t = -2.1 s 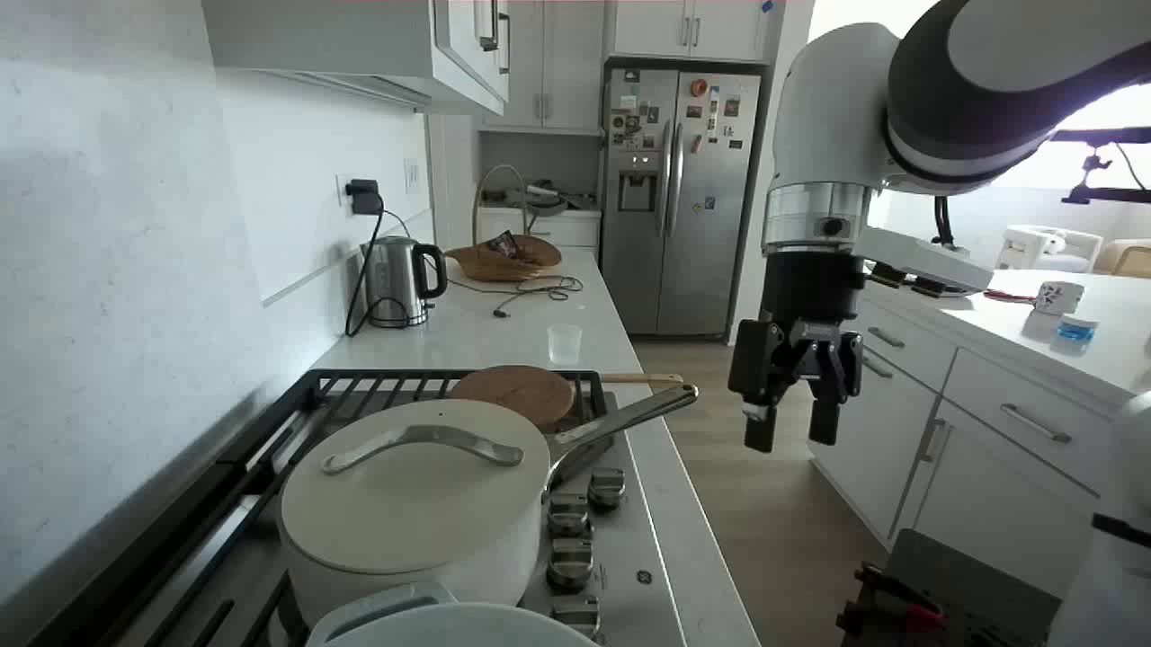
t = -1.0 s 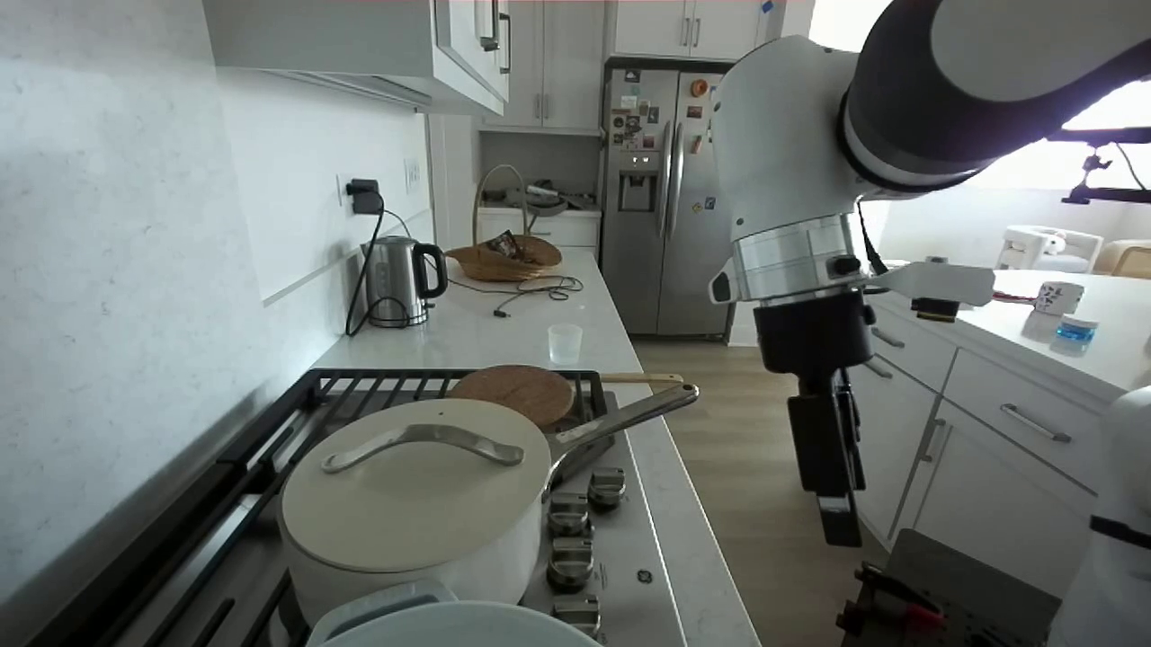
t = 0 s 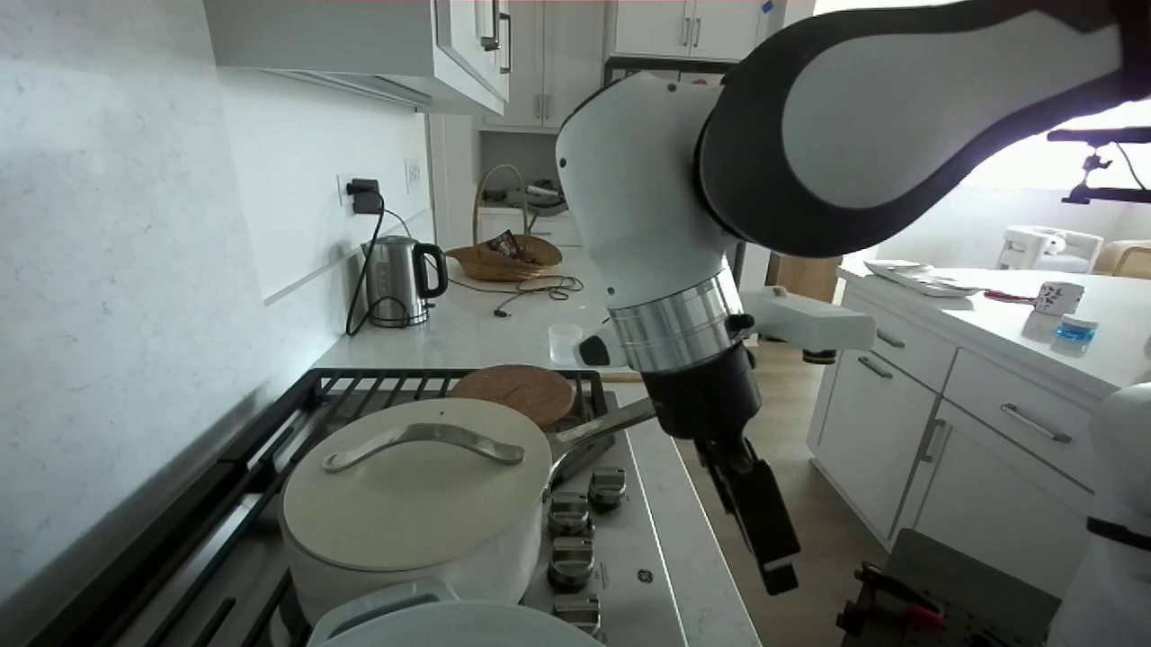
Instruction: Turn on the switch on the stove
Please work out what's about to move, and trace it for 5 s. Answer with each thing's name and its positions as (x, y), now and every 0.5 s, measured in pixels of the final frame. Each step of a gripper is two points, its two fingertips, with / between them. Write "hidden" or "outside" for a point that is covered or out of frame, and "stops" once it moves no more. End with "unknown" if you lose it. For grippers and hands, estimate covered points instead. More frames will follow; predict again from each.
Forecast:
gripper: (735, 513)/(778, 584) (684, 563)/outside (650, 609)/outside (635, 622)/outside (633, 609)/outside (636, 597)/outside (634, 590)/outside (636, 615)/outside outside stops

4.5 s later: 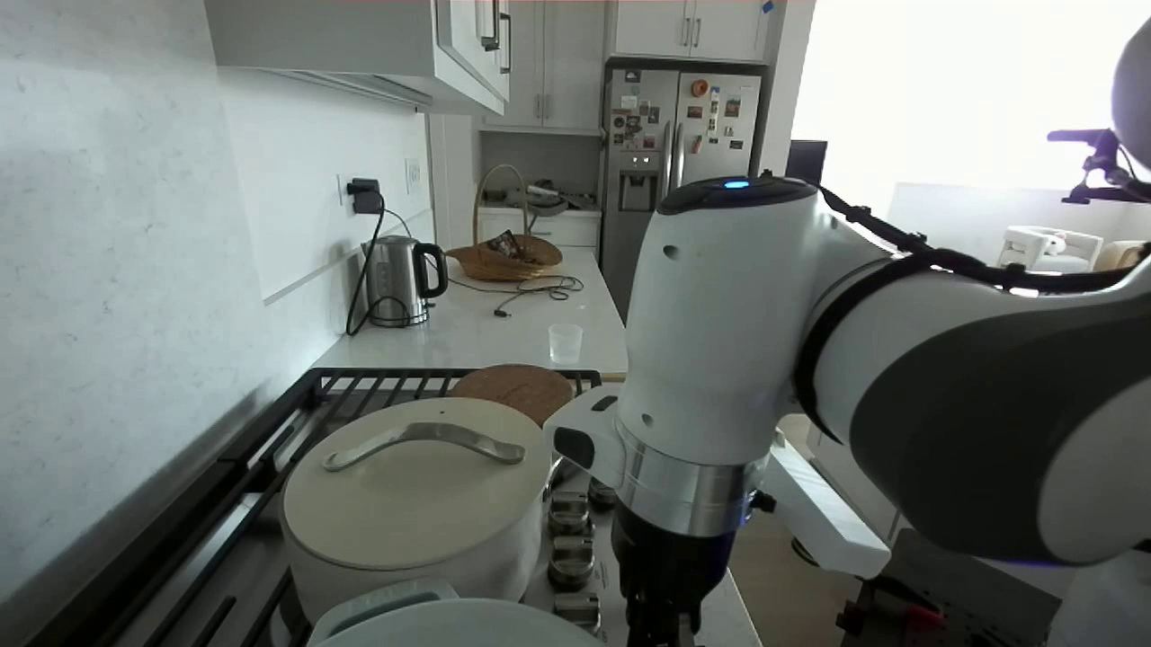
gripper: outside outside outside outside outside outside outside outside outside outside (651, 619)/(703, 615)

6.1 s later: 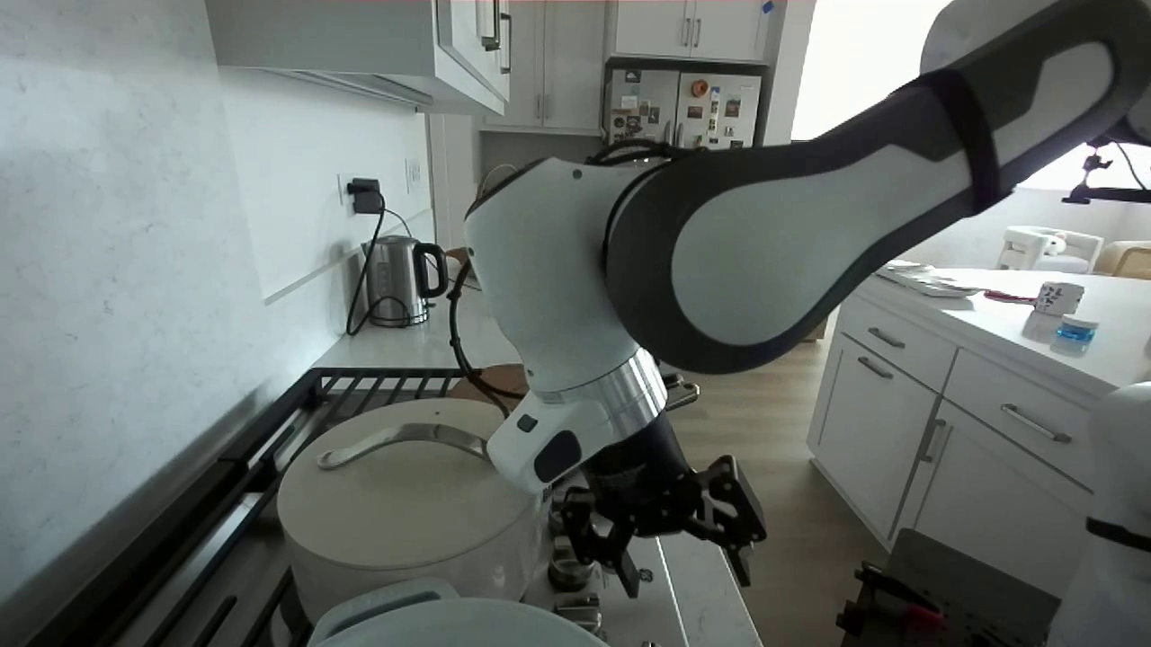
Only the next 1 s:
gripper: (637, 589)/(737, 577) (647, 583)/(771, 581) (658, 552)/(802, 595)

